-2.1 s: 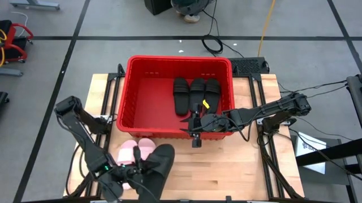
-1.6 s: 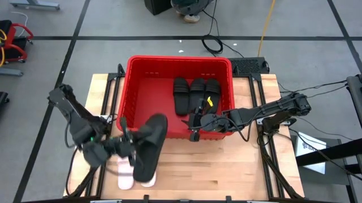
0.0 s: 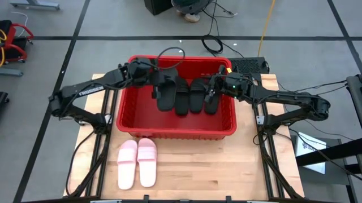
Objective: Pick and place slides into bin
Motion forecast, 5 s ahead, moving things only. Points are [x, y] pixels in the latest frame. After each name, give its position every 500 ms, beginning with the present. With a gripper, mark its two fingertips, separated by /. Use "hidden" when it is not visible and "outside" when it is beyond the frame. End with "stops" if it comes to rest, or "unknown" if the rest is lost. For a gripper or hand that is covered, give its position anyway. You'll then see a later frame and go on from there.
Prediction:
robot's left gripper: [169, 78]/[169, 79] [168, 79]/[168, 79] [162, 81]/[162, 81] [162, 82]/[162, 82] [164, 83]/[164, 84] [163, 84]/[163, 84] [165, 84]/[165, 85] [165, 85]/[165, 87] [167, 83]/[168, 89] [164, 83]/[164, 88] [165, 86]/[165, 86]

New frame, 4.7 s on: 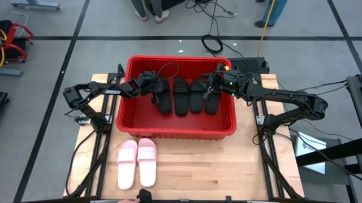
robot's left gripper: [164, 84]/[164, 87] [166, 87]/[166, 87] [166, 86]/[166, 86] [166, 85]/[166, 88] [165, 85]/[165, 92] [168, 88]/[167, 95] [165, 82]/[166, 89] [162, 86]/[163, 93] [153, 93]/[155, 100] [145, 99]/[149, 105] [144, 121]/[148, 127]
robot's right gripper: [197, 77]/[200, 73] [197, 77]/[200, 73] [197, 77]/[200, 73] [197, 77]/[200, 73] [197, 78]/[200, 73] [197, 78]/[200, 73] [197, 77]/[200, 73] [197, 77]/[200, 73] [192, 85]/[194, 80] [190, 91]/[192, 85] [189, 98]/[191, 92]

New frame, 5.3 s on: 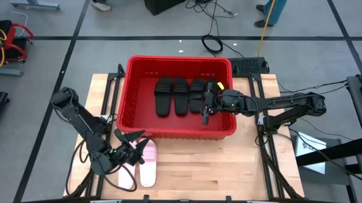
robot's left gripper: [145, 130]/[150, 137] [150, 149]/[152, 159] [155, 165]/[151, 175] [149, 166]/[147, 175] [135, 169]/[133, 177] [127, 159]/[126, 166] [125, 150]/[125, 156] [128, 149]/[128, 154] [127, 151]/[127, 152] [127, 157]/[127, 157] [130, 156]/[130, 156]

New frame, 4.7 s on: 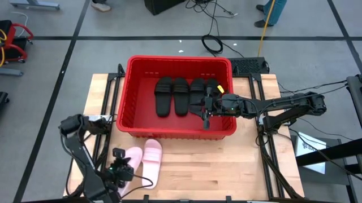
pink slide: [127, 171] [130, 158] [134, 144] [134, 112] [146, 94] [148, 90] [147, 89] [146, 90] stops
robot's left gripper: [129, 158]/[129, 158] [133, 152]/[133, 152] [137, 132]/[137, 132] [132, 93]/[132, 93] [146, 81]/[146, 81] [150, 74]/[150, 74] [148, 79]/[148, 79] [144, 80]/[144, 80] [147, 82]/[147, 82] [148, 83]/[148, 83] [147, 81]/[147, 85]
robot's right gripper: [189, 108]/[190, 102] [189, 108]/[190, 102] [189, 108]/[190, 102] [189, 107]/[190, 101] [191, 92]/[193, 87] [193, 85]/[195, 80] [193, 84]/[196, 79] [195, 80]/[198, 75] stops

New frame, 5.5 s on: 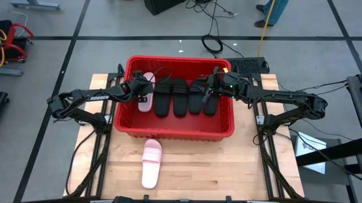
robot's left gripper: [146, 79]/[147, 85] [147, 80]/[147, 86] [147, 83]/[147, 89] [147, 83]/[148, 89] [151, 87]/[152, 94] [148, 81]/[150, 87] [144, 85]/[146, 93] [148, 102]/[151, 109] [154, 127]/[156, 134] [155, 145]/[156, 152] [154, 156]/[154, 163]
robot's right gripper: [194, 82]/[196, 77] [194, 82]/[196, 77] [193, 84]/[195, 79] [193, 84]/[195, 79] [193, 85]/[195, 80] [192, 88]/[194, 84] [189, 99]/[190, 94] [188, 109]/[189, 104] [188, 113]/[189, 108] stops

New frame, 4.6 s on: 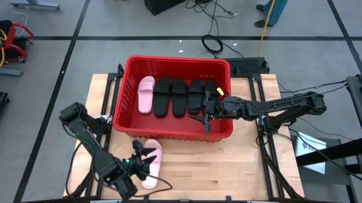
pink slide: [152, 164] [152, 164] [152, 164] [152, 164] [152, 164] [152, 163] [152, 163] [152, 163] [154, 167] [156, 174] [157, 177]
robot's left gripper: [156, 148]/[156, 155] [154, 157]/[154, 164] [153, 159]/[153, 167] [152, 160]/[152, 167] [152, 156]/[152, 162] [153, 150]/[153, 157] [154, 151]/[154, 155] [154, 153]/[154, 153] [155, 156]/[155, 156] [159, 167]/[159, 167] [160, 172]/[160, 172]

